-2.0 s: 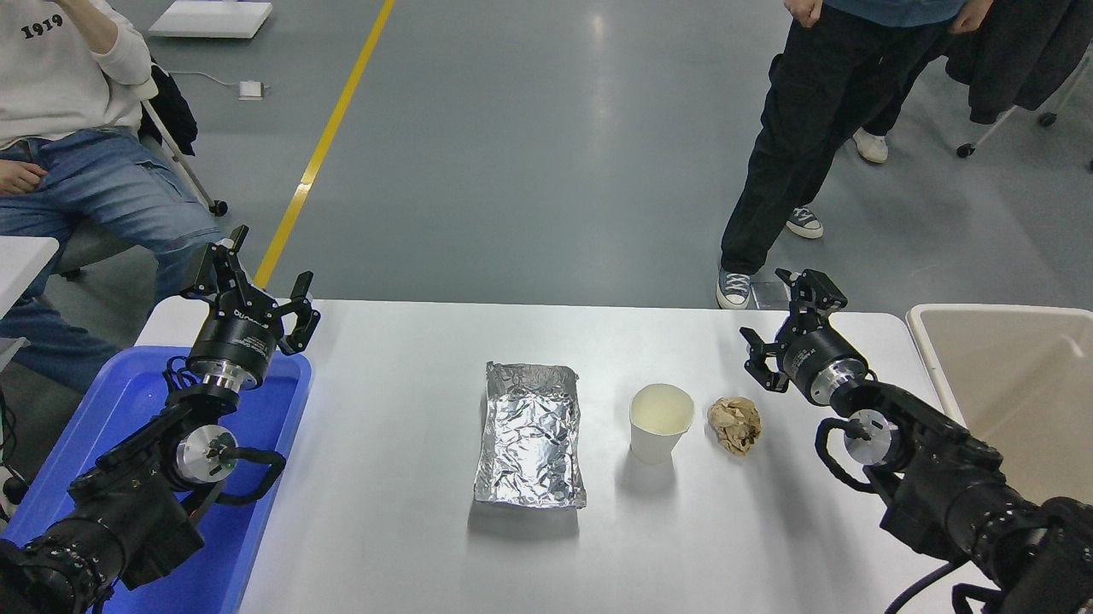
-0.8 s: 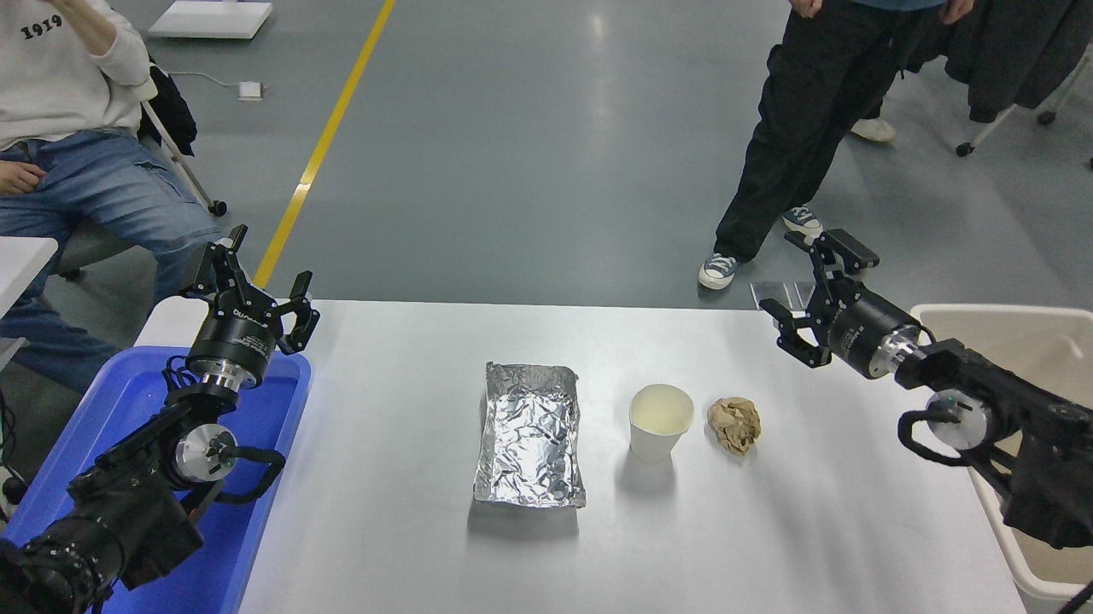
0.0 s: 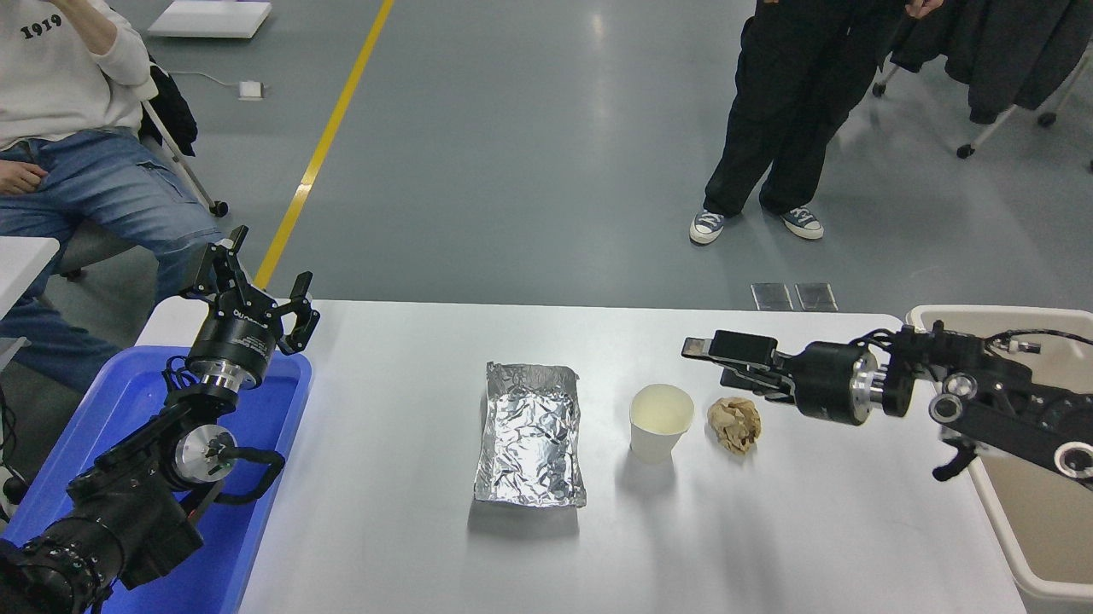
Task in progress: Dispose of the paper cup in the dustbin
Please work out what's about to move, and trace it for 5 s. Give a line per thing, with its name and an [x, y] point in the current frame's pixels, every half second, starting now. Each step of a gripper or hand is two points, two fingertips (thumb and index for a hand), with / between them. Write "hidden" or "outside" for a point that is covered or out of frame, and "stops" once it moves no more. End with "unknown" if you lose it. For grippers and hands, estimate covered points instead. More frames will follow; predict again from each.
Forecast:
white paper cup: [659, 421] [659, 421] [659, 421] [659, 421] [659, 421] [659, 421] [659, 421] [658, 418] [660, 400] [693, 335] [774, 262]
right gripper: [687, 353]/[683, 345] [641, 375]/[643, 366] [656, 395]/[645, 384] [661, 403]/[648, 391] [658, 416]/[645, 404] [663, 420]/[649, 407] [670, 420]/[656, 405] [686, 420]/[670, 399] [689, 401]/[669, 381] [731, 333]/[703, 316] [821, 261]/[788, 244]
seated person's left hand: [46, 171]/[39, 184] [46, 171]/[39, 184] [46, 171]/[39, 184] [46, 171]/[39, 184] [46, 171]/[39, 184] [46, 171]/[39, 184] [41, 166]/[35, 180] [44, 120]/[39, 136] [108, 10]/[116, 31] outside outside
seated person's right hand: outside outside outside outside outside outside outside [46, 154]/[49, 168] [56, 154]/[60, 168] [73, 137]/[79, 150] [84, 122]/[92, 134]

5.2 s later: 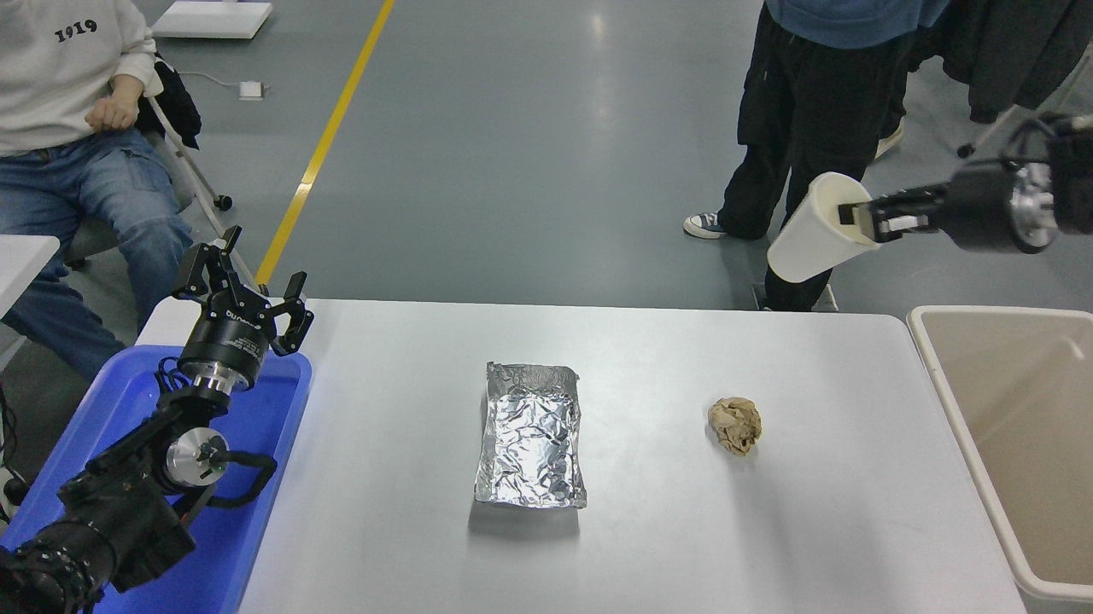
white paper cup: [821, 229] [1033, 222] hidden hidden hidden [1079, 462] hidden hidden hidden hidden hidden
right gripper: [873, 230]/[839, 211] [1088, 239]/[1061, 222] outside outside outside outside outside outside outside outside [948, 289]/[1014, 225]
seated person's left hand: outside outside outside [93, 169]/[107, 195] [53, 182]/[63, 203] outside outside outside outside outside outside
seated person's right hand: [87, 116]/[96, 128] [88, 122]/[97, 134] [77, 145]/[85, 159] stops

